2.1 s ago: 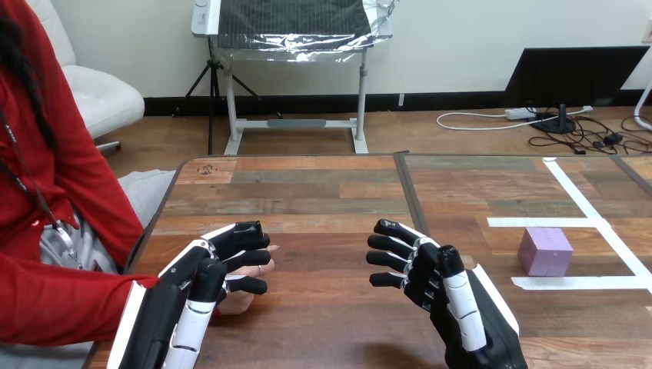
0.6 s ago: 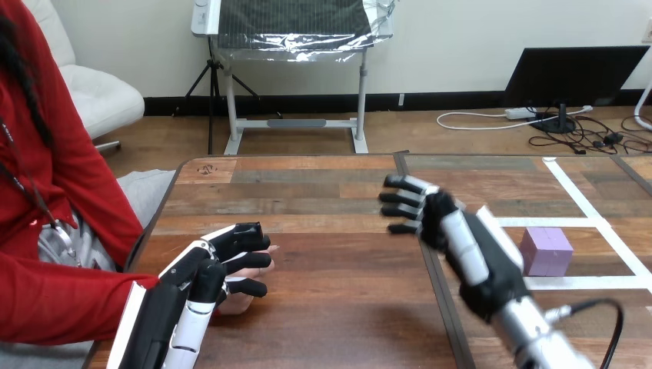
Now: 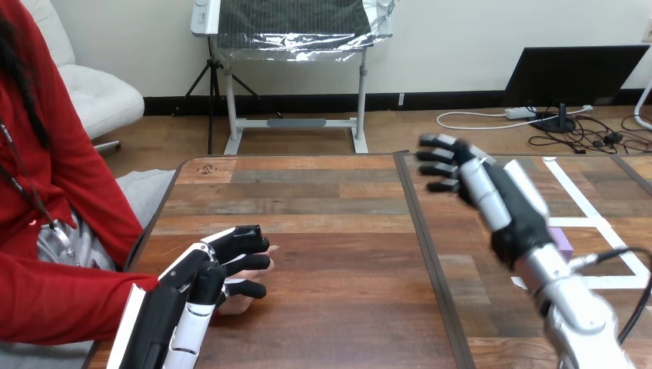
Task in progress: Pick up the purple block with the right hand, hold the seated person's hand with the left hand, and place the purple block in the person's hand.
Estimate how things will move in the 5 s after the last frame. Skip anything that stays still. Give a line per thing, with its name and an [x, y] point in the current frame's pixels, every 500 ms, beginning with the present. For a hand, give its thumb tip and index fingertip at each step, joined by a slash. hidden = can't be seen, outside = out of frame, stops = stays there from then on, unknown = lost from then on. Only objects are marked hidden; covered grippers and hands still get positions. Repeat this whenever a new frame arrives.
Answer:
right robot hand: [461, 147]/[421, 141] [479, 116]/[456, 112] [503, 98]/[499, 92] [530, 92]/[538, 83] [537, 104]/[567, 94] [535, 135]/[573, 125] [529, 157]/[563, 150] [517, 182]/[551, 170] [503, 211]/[539, 188] [489, 240]/[528, 207] [490, 262]/[524, 214]

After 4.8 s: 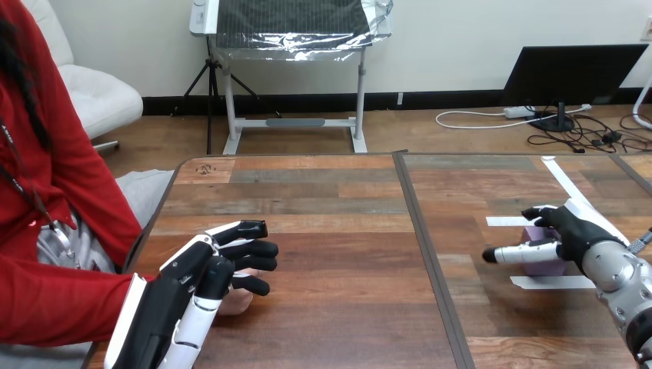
purple block: [545, 251] [545, 251] [545, 251] [544, 251] [541, 253] [538, 256] [539, 259] stops
left robot hand: [223, 261]/[265, 228] [218, 258]/[262, 226] [218, 258]/[263, 228] [217, 258]/[264, 230] [217, 258]/[265, 231] [215, 259]/[265, 232] [212, 259]/[263, 232] [208, 258]/[259, 232] [204, 257]/[256, 232] stops
right robot hand: [486, 256]/[524, 214] [495, 271]/[525, 215] [497, 274]/[525, 215] [502, 279]/[522, 219] [504, 276]/[521, 221] [505, 270]/[517, 227] [508, 272]/[517, 234] [509, 275]/[517, 237] [510, 279]/[518, 240] stops

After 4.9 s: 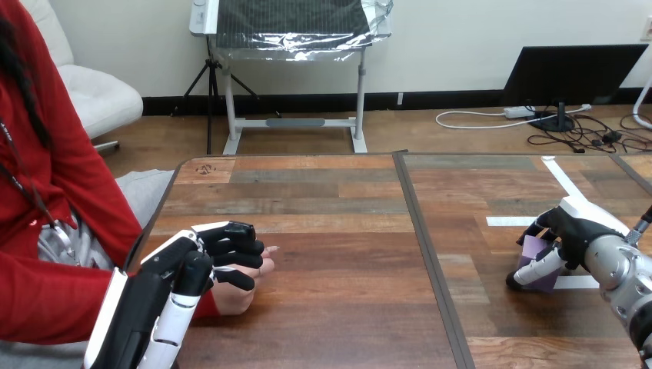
purple block: [540, 263] [540, 263] [539, 264] [538, 265] [536, 266] [533, 264] [528, 261] [523, 258] stops
left robot hand: [200, 257]/[252, 232] [199, 257]/[251, 232] [204, 259]/[252, 233] [210, 260]/[253, 234] [216, 268]/[247, 235] [229, 296]/[212, 237] [224, 308]/[188, 218] [207, 285]/[186, 186] [192, 283]/[183, 183] [193, 294]/[186, 199] [205, 310]/[205, 221]
right robot hand: [510, 281]/[519, 243] [511, 281]/[519, 246] [510, 280]/[519, 246] [508, 278]/[519, 246] [506, 275]/[518, 245] [503, 272]/[515, 242] [497, 268]/[509, 238] [491, 265]/[504, 236] [489, 263]/[502, 234] stops
person's hand: [277, 248]/[272, 264] [277, 248]/[272, 264] [277, 248]/[271, 264] [276, 248]/[271, 264] [276, 248]/[270, 264] [276, 248]/[270, 265] [278, 249]/[272, 265] [278, 250]/[272, 267] [280, 257]/[272, 272] [283, 262]/[275, 275] [285, 265]/[276, 278]

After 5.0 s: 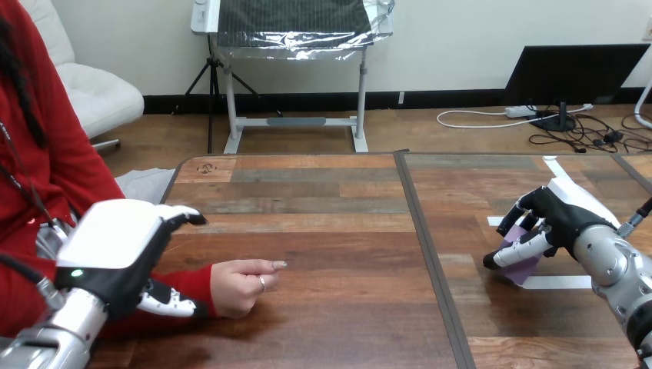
left robot hand: [205, 310]/[205, 221] [213, 323]/[220, 236] [210, 327]/[219, 244] [208, 331]/[219, 252] [205, 335]/[218, 260] [205, 334]/[214, 261] [205, 333]/[210, 262] [206, 331]/[206, 261] [208, 328]/[205, 261] [212, 323]/[207, 260] [215, 318]/[209, 260]
person's hand: [285, 265]/[276, 278] [288, 271]/[279, 283] [292, 273]/[282, 285] [296, 275]/[284, 287] [301, 276]/[286, 289] [305, 274]/[291, 287] [309, 272]/[296, 285] [312, 270]/[300, 284] [312, 268]/[303, 282] [312, 265]/[303, 279] [311, 262]/[303, 276]

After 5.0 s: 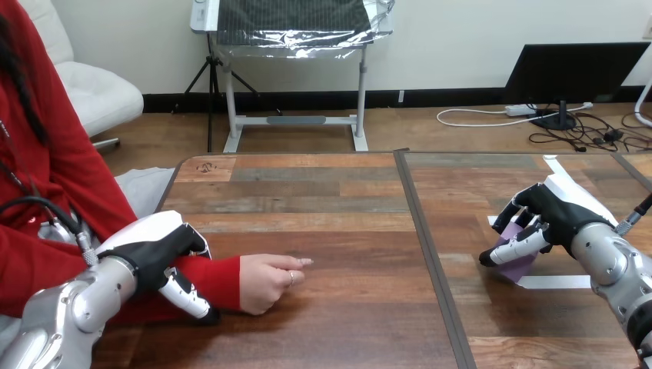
purple block: [514, 252] [510, 249] [510, 249] [507, 247] [502, 240] [485, 226] [460, 207] [433, 190] [404, 173] [376, 156] [362, 150]
left robot hand: [215, 318]/[209, 260] [219, 309]/[213, 253] [223, 300]/[216, 243] [227, 292]/[219, 233] [234, 281]/[225, 223] [239, 274]/[230, 216] [243, 269]/[234, 211] [251, 256]/[241, 198] [260, 237]/[249, 179] [268, 218]/[256, 161] [276, 211]/[265, 150]
right robot hand: [483, 259]/[495, 229] [479, 256]/[491, 226] [478, 256]/[490, 225] [476, 255]/[488, 224] [471, 248]/[484, 217] [455, 235]/[468, 203] [432, 217]/[444, 183] [405, 202]/[416, 167] [377, 188]/[387, 151] [349, 173]/[357, 135] [336, 169]/[343, 131]
person's hand: [311, 262]/[303, 276] [313, 257]/[306, 272] [315, 243]/[323, 262] [317, 231]/[348, 253] [324, 220]/[362, 246] [329, 212]/[369, 242] [332, 205]/[372, 240] [335, 186]/[378, 230] [340, 160]/[386, 213] [344, 135]/[394, 197] [340, 125]/[394, 190]

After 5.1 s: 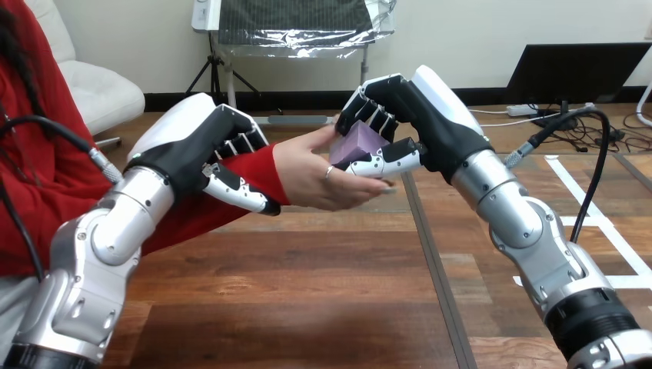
purple block: [360, 150] [359, 151] [358, 153] [360, 154] [361, 146] [363, 133] [365, 124] [361, 125] [356, 154] [352, 182] [316, 258]
left robot hand: [277, 210]/[267, 149] [286, 209]/[276, 145] [300, 208]/[290, 144] [308, 207]/[300, 145] [311, 200]/[301, 138] [317, 184]/[306, 122] [323, 170]/[307, 108] [328, 168]/[309, 110] [319, 185]/[306, 122] [310, 202]/[303, 134] [296, 228]/[299, 168]
right robot hand: [334, 168]/[340, 130] [333, 170]/[340, 131] [333, 172]/[339, 130] [335, 172]/[340, 132] [337, 165]/[341, 123] [339, 149]/[339, 108] [342, 134]/[348, 98] [341, 115]/[360, 94] [351, 127]/[352, 118] [361, 138]/[344, 142] [377, 153]/[347, 161]
person's hand: [339, 124]/[394, 190] [338, 112]/[394, 190] [348, 128]/[392, 193] [357, 136]/[395, 193] [358, 127]/[399, 184] [357, 110]/[392, 157] [359, 96]/[405, 134] [357, 94]/[413, 149] [356, 123]/[395, 189] [355, 153]/[378, 229] [322, 245]/[344, 303]

